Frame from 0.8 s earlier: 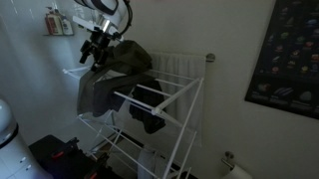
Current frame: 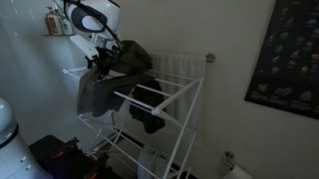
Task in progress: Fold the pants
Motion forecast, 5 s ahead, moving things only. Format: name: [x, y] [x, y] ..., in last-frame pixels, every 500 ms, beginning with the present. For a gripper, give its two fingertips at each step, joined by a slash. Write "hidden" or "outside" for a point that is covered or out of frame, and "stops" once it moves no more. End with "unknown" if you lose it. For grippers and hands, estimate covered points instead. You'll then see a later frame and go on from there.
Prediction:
olive green pants: [115, 76] [115, 77] [114, 76] [113, 74] [113, 71] [116, 67] [121, 68] [123, 69] [123, 70] stops
gripper: [100, 79]/[90, 69] [100, 84]/[93, 78] [97, 81]/[96, 80] [97, 73]/[96, 72] [90, 54]/[89, 53] [97, 40]/[96, 39] [110, 32]/[109, 31] [115, 34]/[115, 33] [125, 46]/[124, 46] [134, 56]/[130, 56] [122, 56]/[110, 53]

